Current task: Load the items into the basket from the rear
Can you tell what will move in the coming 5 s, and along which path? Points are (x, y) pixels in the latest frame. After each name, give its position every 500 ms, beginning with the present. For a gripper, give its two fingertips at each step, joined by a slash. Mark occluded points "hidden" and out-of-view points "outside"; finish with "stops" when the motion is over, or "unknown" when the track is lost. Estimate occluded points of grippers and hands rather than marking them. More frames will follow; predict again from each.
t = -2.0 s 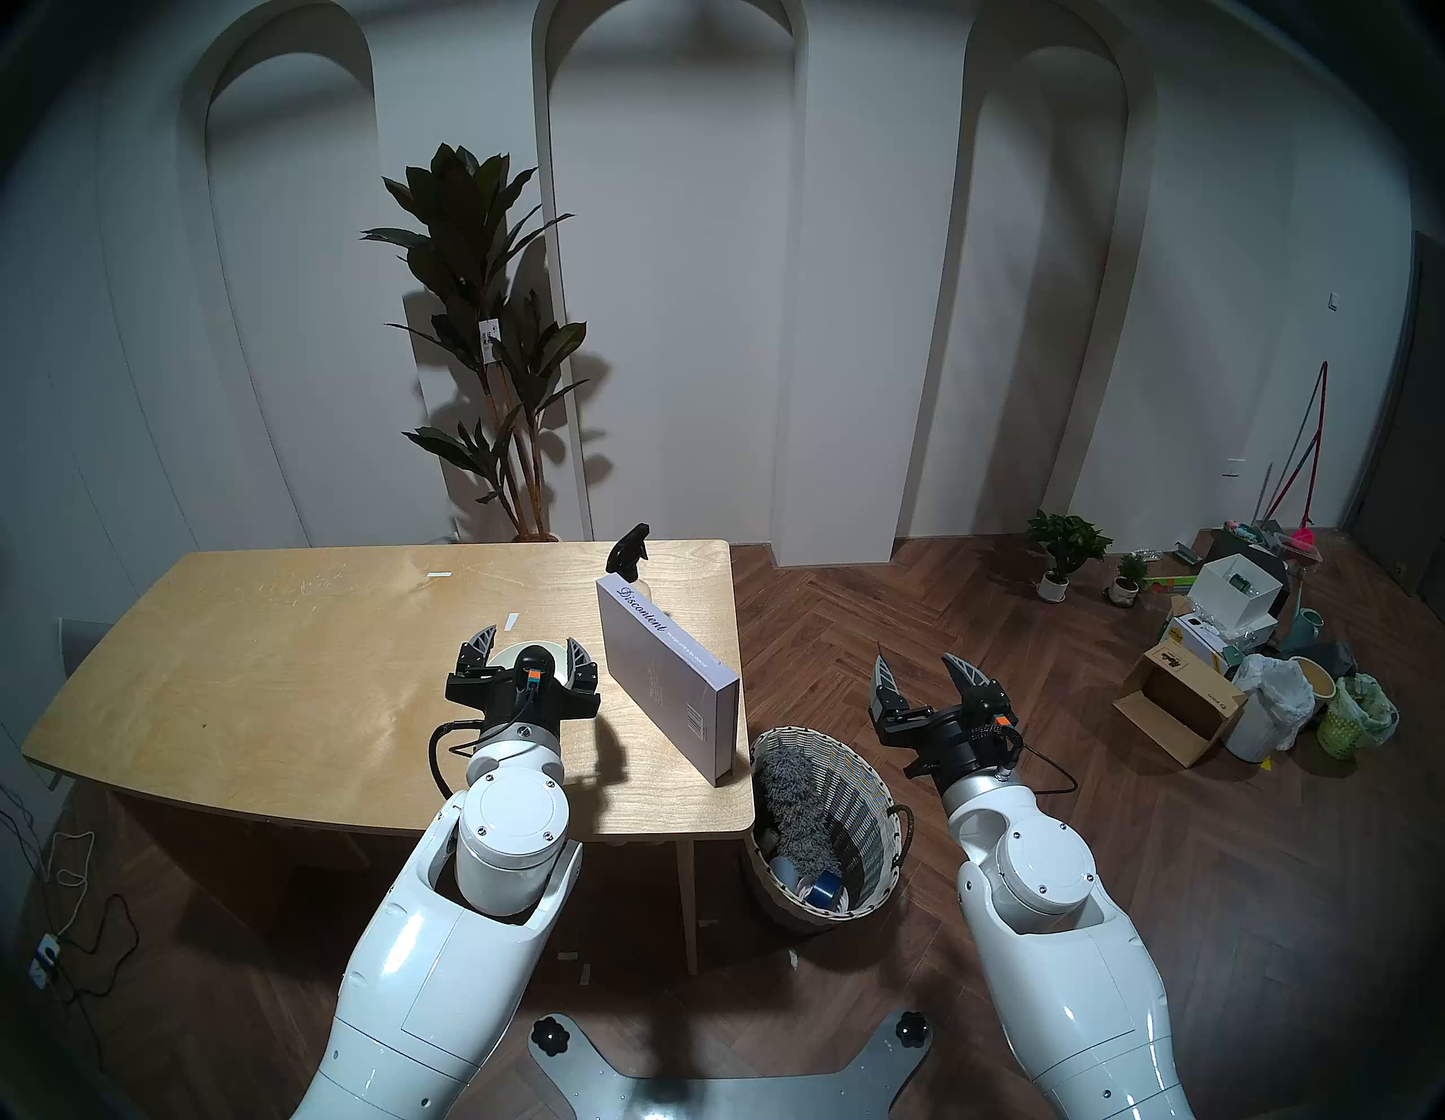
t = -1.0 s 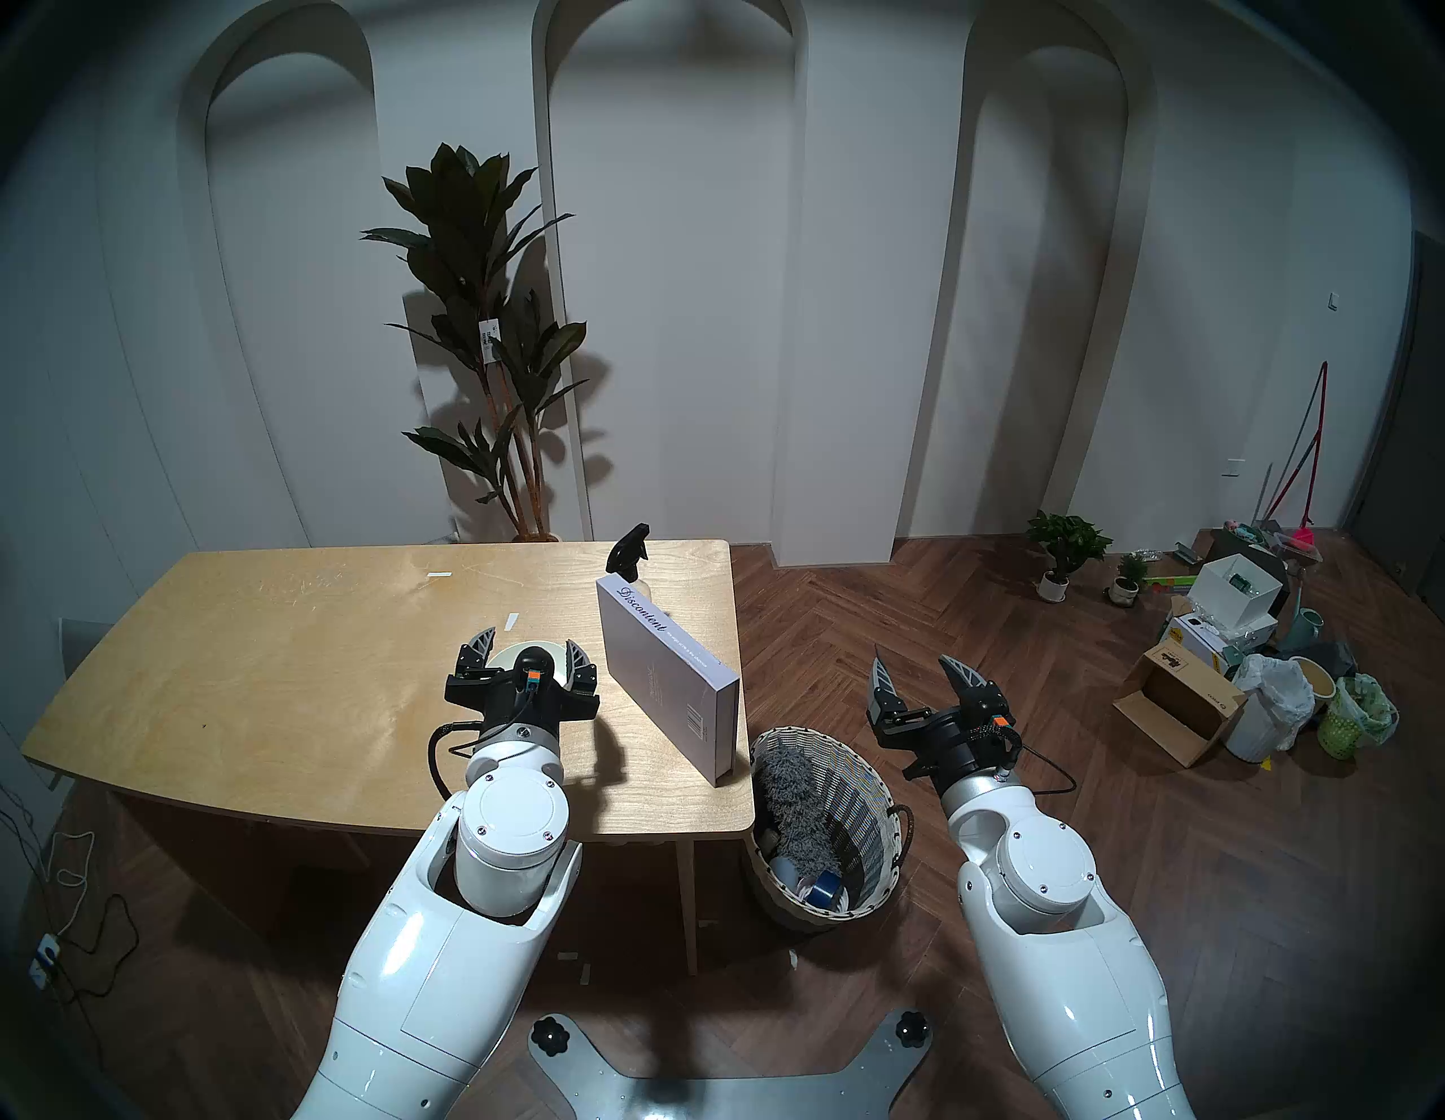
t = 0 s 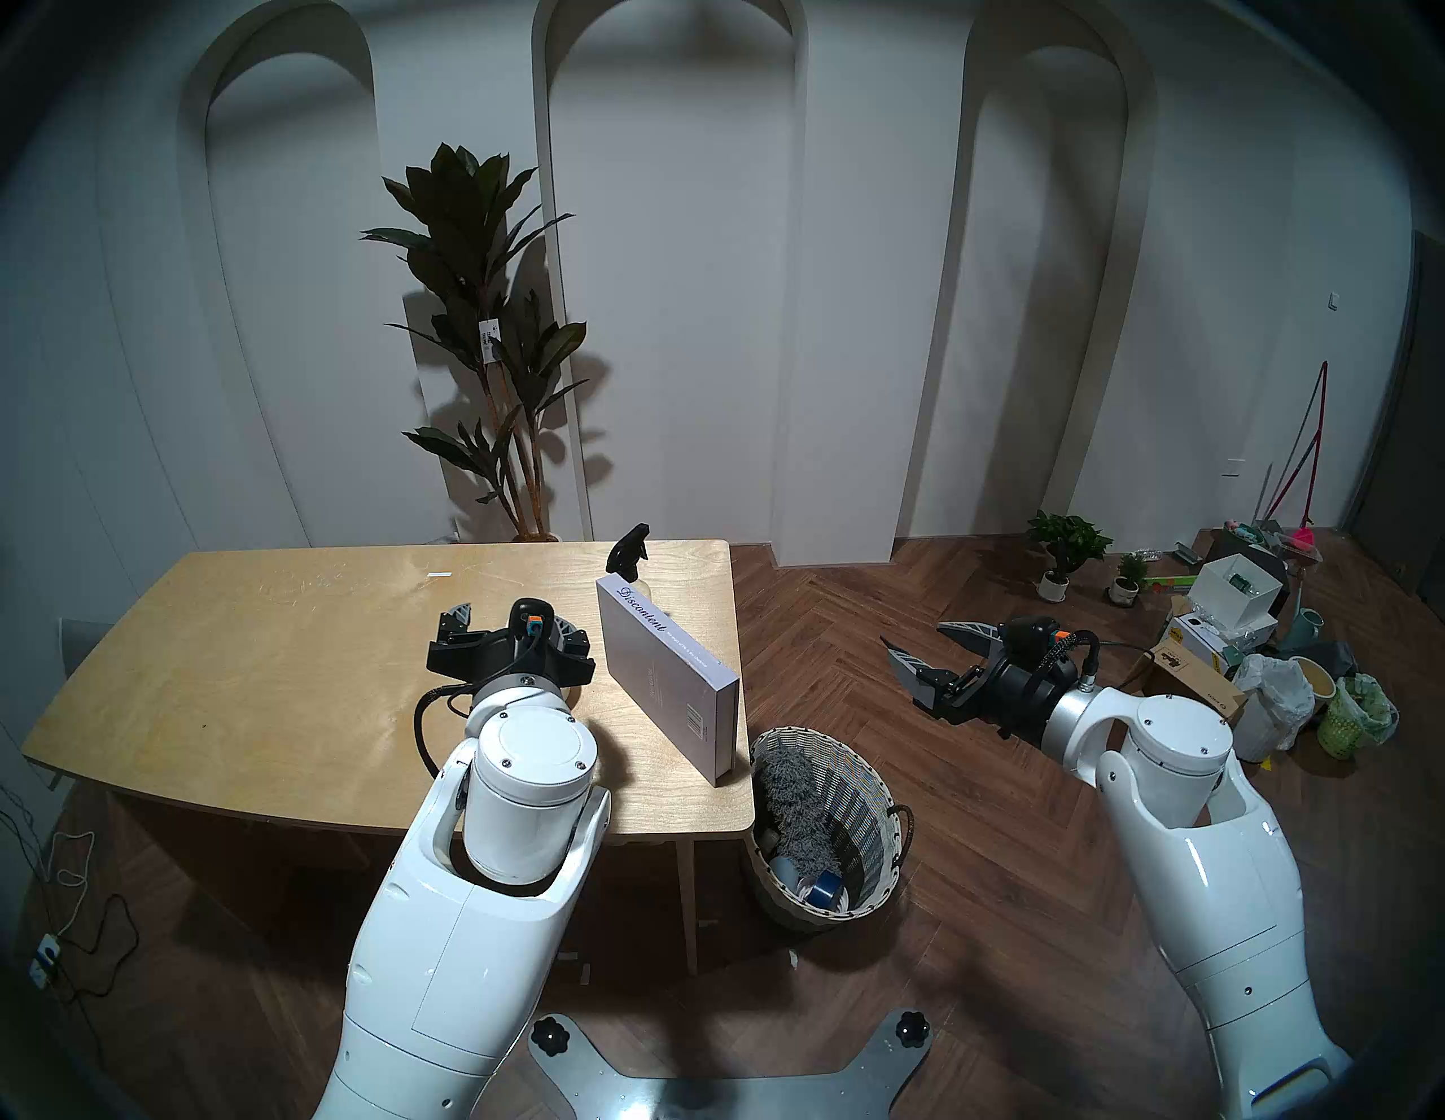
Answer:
flat lavender box: (668, 675) (668, 675) (668, 675) (668, 675) (668, 675) (670, 675) (671, 674) (672, 673) (690, 662) (766, 649) (881, 639)
robot's left gripper: (467, 608)/(542, 618) (447, 605)/(522, 615) (418, 617)/(496, 625) (393, 634)/(475, 640) (373, 647)/(456, 649) (352, 645)/(439, 640) (362, 642)/(449, 637) (370, 637)/(456, 632) (362, 637)/(448, 632) (330, 619)/(417, 610) (403, 591)/(484, 591)
robot's right gripper: (928, 625)/(882, 651) (922, 647)/(886, 674) (863, 664)/(823, 701) (802, 670)/(753, 709) (757, 665)/(701, 698) (737, 668)/(682, 698) (712, 667)/(657, 695) (708, 658)/(652, 685) (702, 652)/(681, 662) (787, 633)/(768, 642) (904, 627)/(886, 630)

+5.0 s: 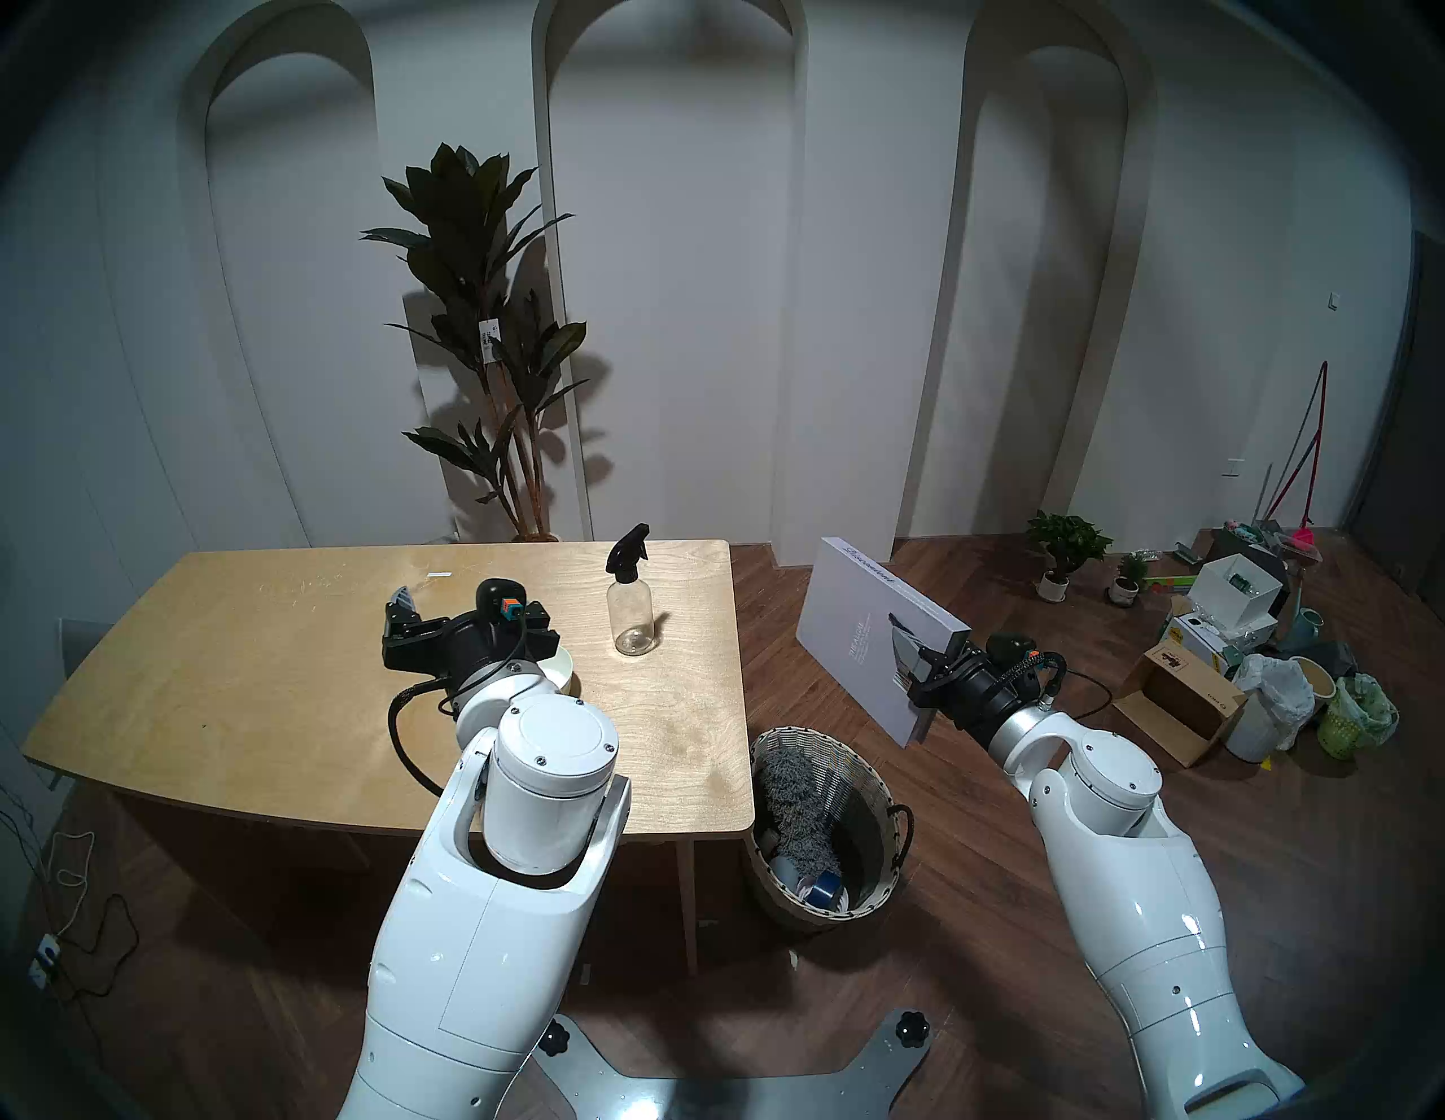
flat lavender box: (881, 639) (863, 689) (853, 704) (850, 736) (847, 768) (845, 812) (843, 856) stops
robot's left gripper: (403, 591)/(484, 591) (437, 573)/(516, 575) (461, 574)/(540, 575) (484, 570)/(561, 572) (506, 571)/(581, 576) (509, 578)/(581, 587) (579, 566)/(643, 588) (556, 545)/(616, 570) (567, 523)/(627, 532) (577, 551)/(631, 555) (597, 541)/(649, 546)
robot's right gripper: (904, 627)/(886, 630) (877, 676)/(858, 679) (866, 695)/(847, 700) (862, 705)/(844, 710) (873, 693)/(825, 709) (875, 685)/(827, 703) (930, 654)/(881, 666) (972, 635)/(922, 642) (996, 635)/(945, 641) (1005, 632)/(954, 637) (1010, 629)/(958, 633)

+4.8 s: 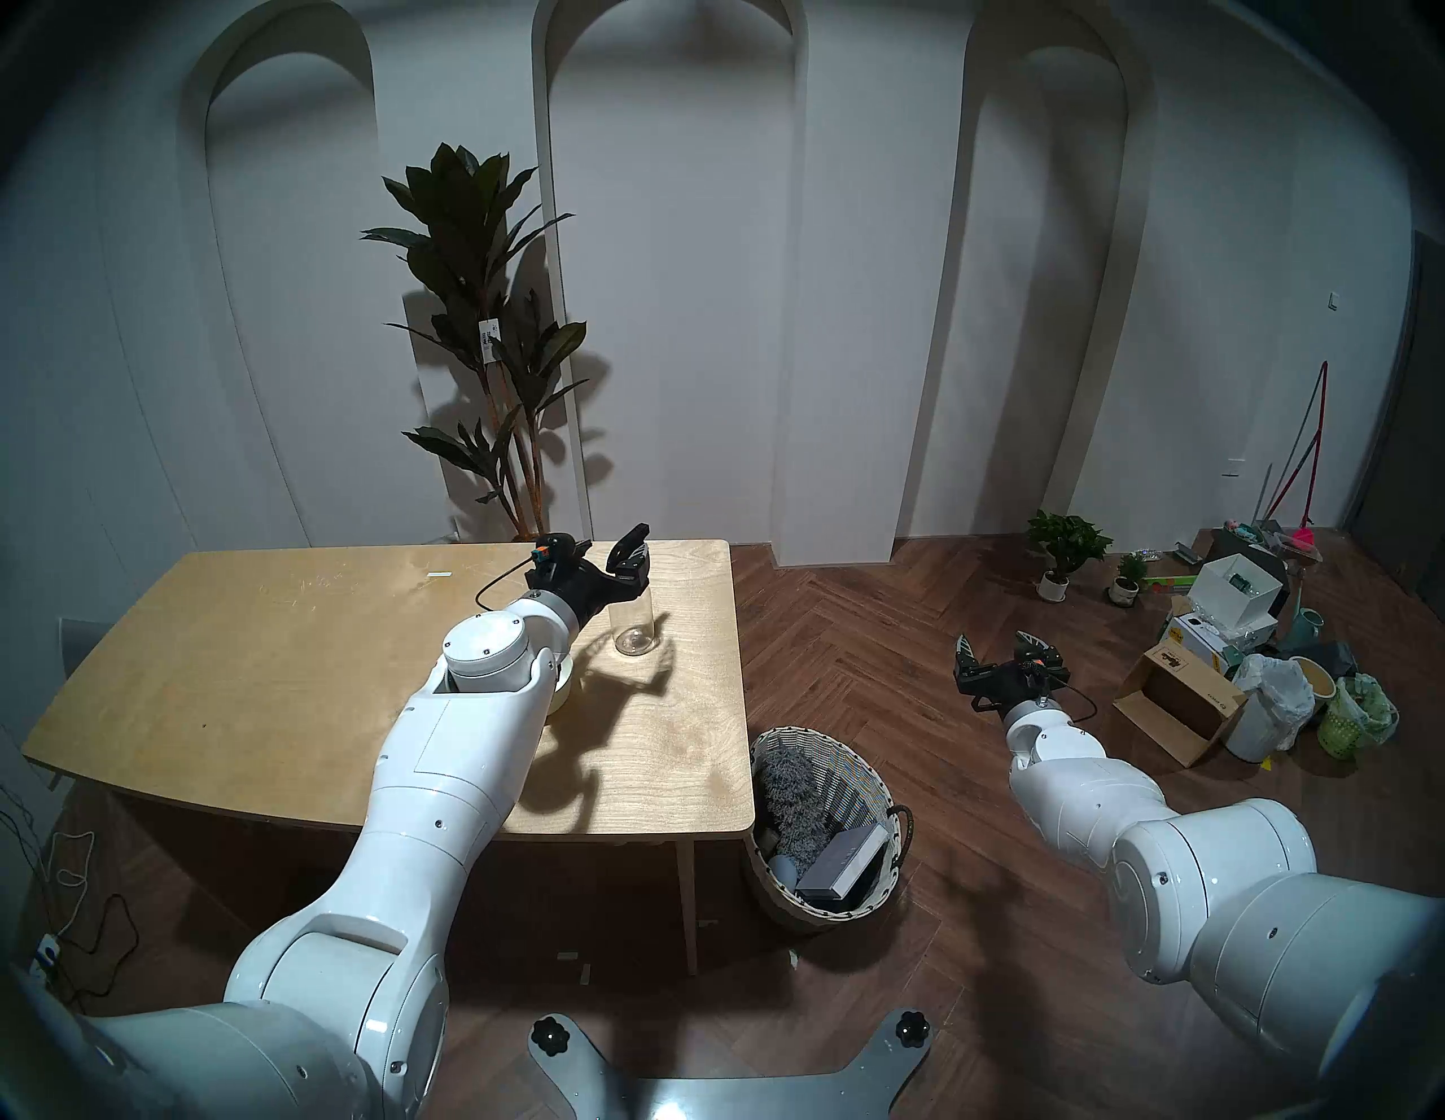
clear spray bottle with black nozzle: (630, 596) (635, 596) (645, 591) (675, 566) (730, 549) hidden hidden hidden (811, 729) (807, 812) (802, 847)
robot's left gripper: (583, 542)/(636, 546) (608, 538)/(659, 544) (631, 534)/(639, 535) (659, 502)/(666, 503) (734, 480)/(741, 482) (775, 489)/(782, 490) (801, 490)/(809, 491) (819, 495)/(827, 496) (834, 497)/(850, 496) (825, 501)/(872, 497) (804, 467)/(862, 478)
robot's right gripper: (1007, 629)/(955, 633) (1017, 627)/(964, 630) (1020, 610)/(967, 611) (1019, 594)/(967, 592) (1061, 607)/(1008, 599) (1091, 624)/(1039, 615) (1105, 629)/(1053, 619) (1109, 616)/(1057, 603) (1126, 610)/(1075, 593) (1126, 530)/(1074, 513) (1080, 433)/(1026, 424)

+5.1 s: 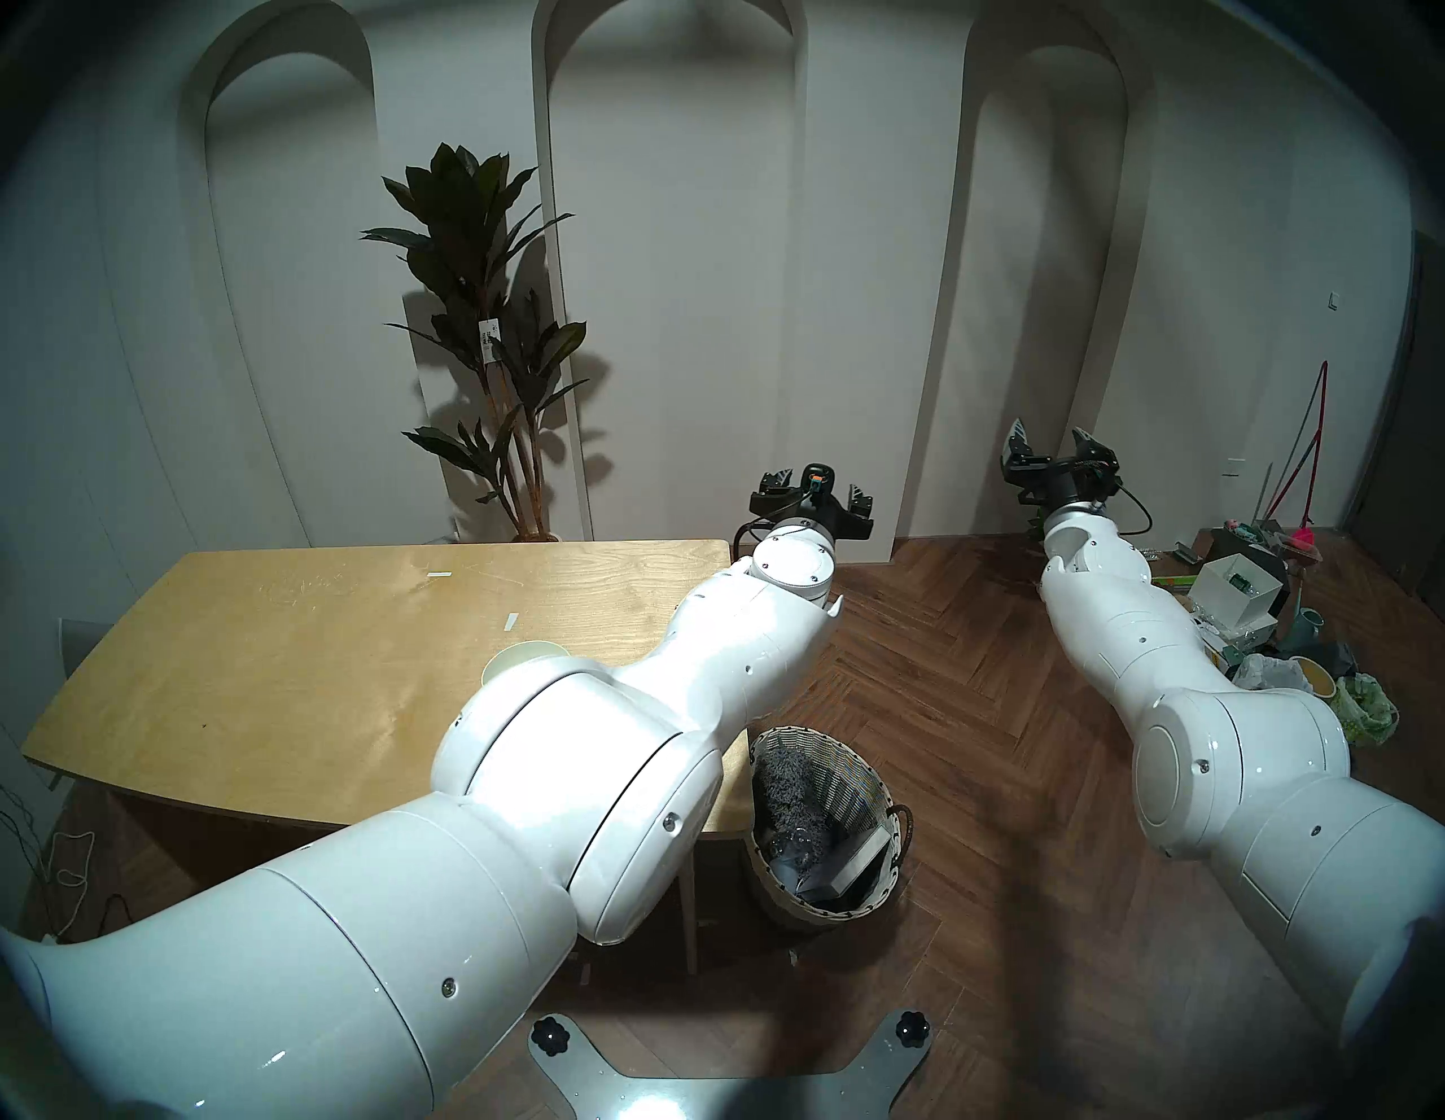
robot's left gripper: (789, 469)/(845, 482) (654, 504)/(704, 521) (568, 480)/(618, 497) (533, 458)/(582, 478) (480, 460)/(526, 483) (425, 457)/(471, 481) (379, 449)/(426, 472) (325, 449)/(375, 470) (277, 455)/(329, 474) (251, 459)/(304, 476) (227, 464)/(281, 479)
robot's right gripper: (1062, 423)/(1007, 416) (998, 506)/(945, 511) (954, 586)/(905, 598) (904, 572)/(857, 590) (845, 555)/(799, 578) (798, 542)/(753, 569) (756, 523)/(711, 554) (717, 509)/(672, 543) (693, 500)/(648, 537) (672, 503)/(627, 543) (653, 523)/(610, 562)

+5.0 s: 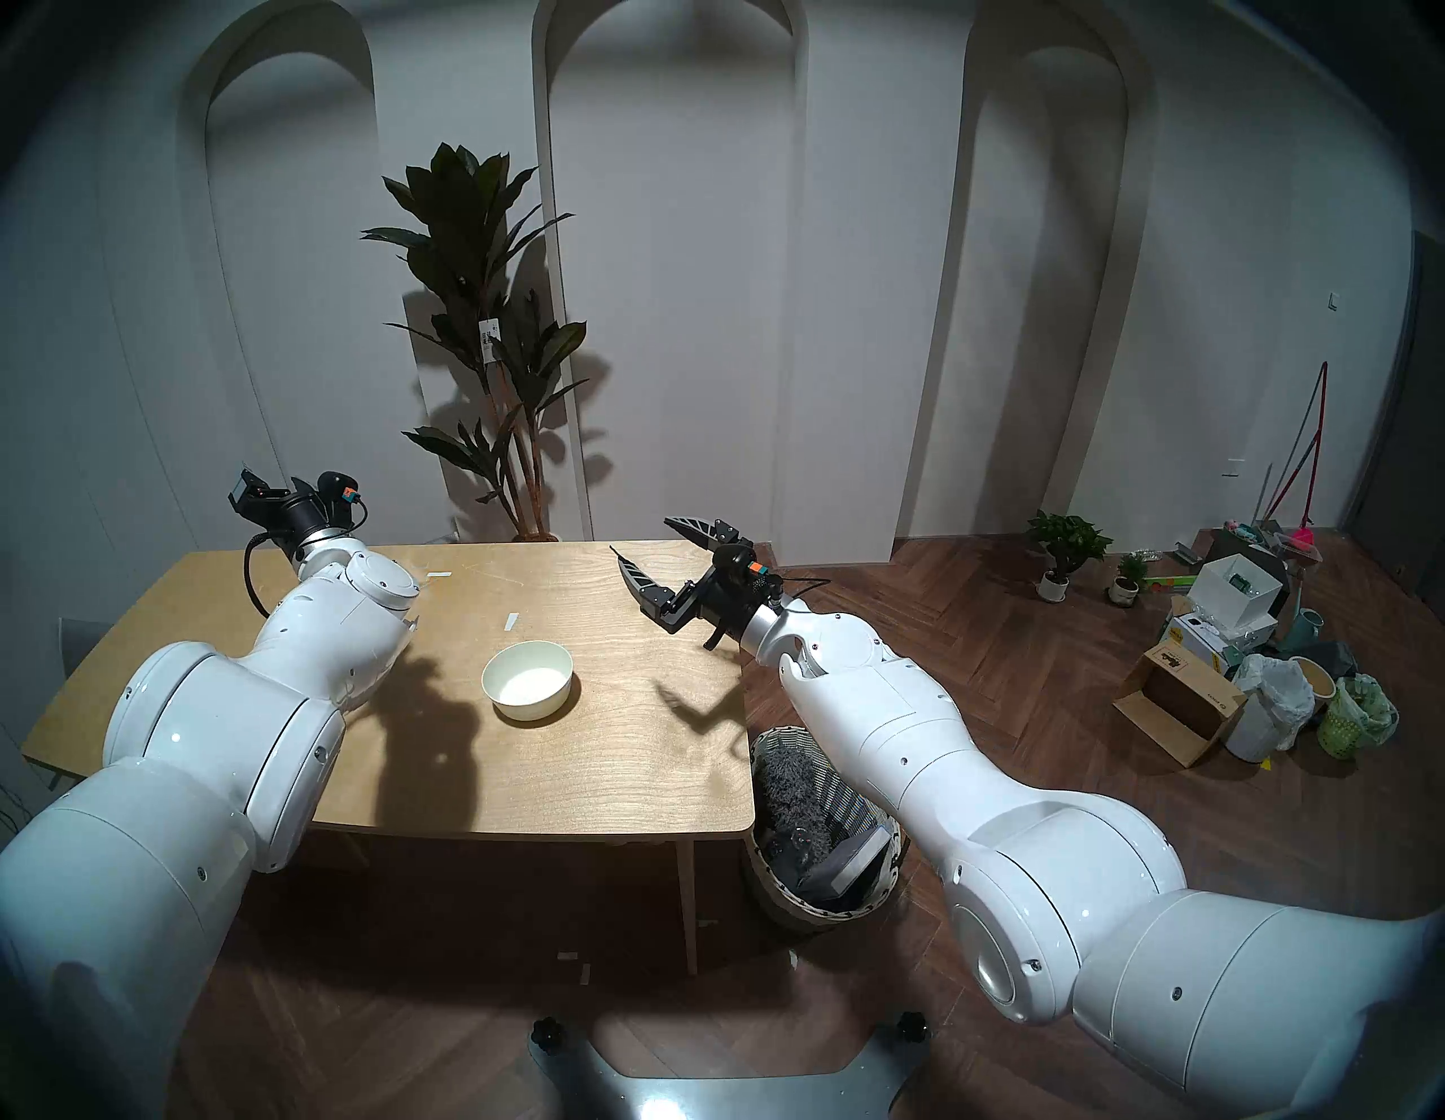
robot's left gripper: (227, 464)/(281, 479) (231, 466)/(286, 481) (241, 468)/(297, 484) (252, 466)/(308, 482) (267, 462)/(323, 479) (295, 457)/(351, 477) (319, 457)/(374, 478) (320, 465)/(373, 488) (330, 473)/(382, 498) (346, 478)/(397, 505) (358, 481)/(408, 509)
robot's right gripper: (653, 523)/(610, 562) (625, 541)/(581, 579) (585, 559)/(540, 592) (577, 567)/(529, 590) (585, 589)/(536, 601) (598, 608)/(548, 612) (600, 610)/(549, 610) (580, 633)/(525, 633) (574, 649)/(517, 650) (591, 666)/(532, 669) (605, 687)/(545, 693)

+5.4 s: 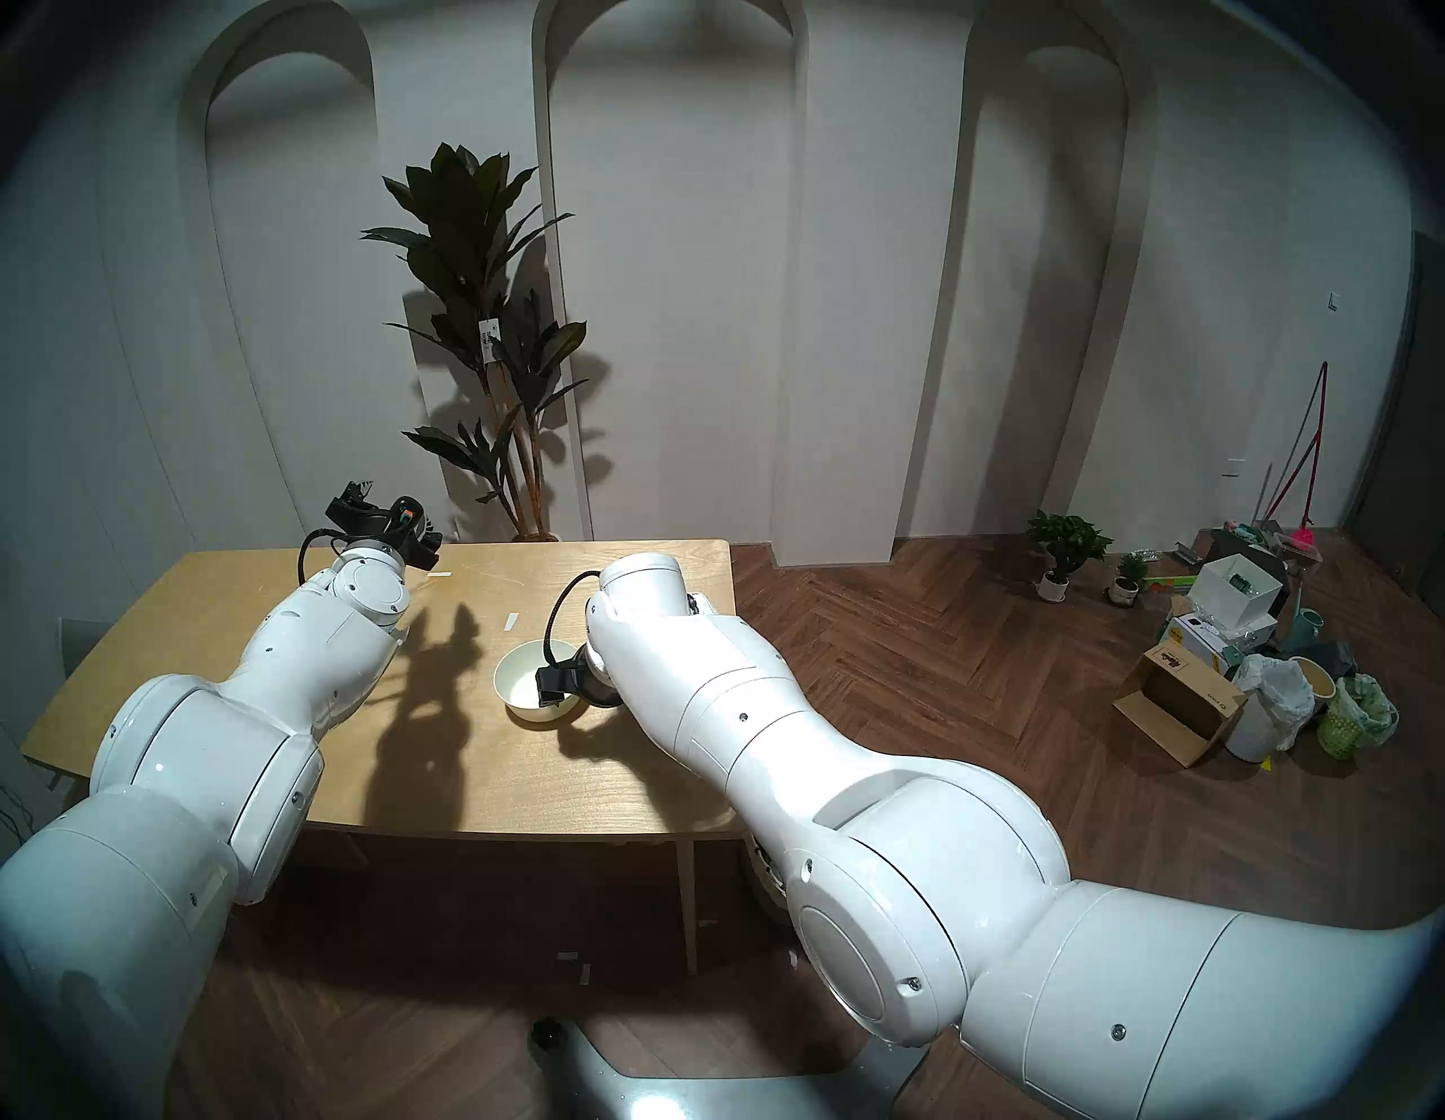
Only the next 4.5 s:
cream bowl: (540, 680) (532, 693) (523, 697) (528, 682) (606, 619) (716, 587) (788, 591) (798, 622) (808, 653) (818, 655)
robot's left gripper: (364, 485)/(413, 515) (370, 491)/(419, 521) (380, 494)/(428, 524) (384, 485)/(433, 516) (400, 471)/(448, 503) (448, 448)/(495, 482) (500, 435)/(544, 472) (544, 425)/(587, 465) (563, 439)/(606, 481) (555, 457)/(600, 494)
robot's right gripper: (605, 698)/(545, 706) (597, 723)/(537, 731) (550, 728)/(548, 728) (555, 699)/(552, 699) (639, 637)/(637, 636) (747, 605)/(745, 604) (821, 619)/(820, 619) (833, 668)/(832, 666) (827, 686)/(826, 685) (835, 688)/(834, 686)

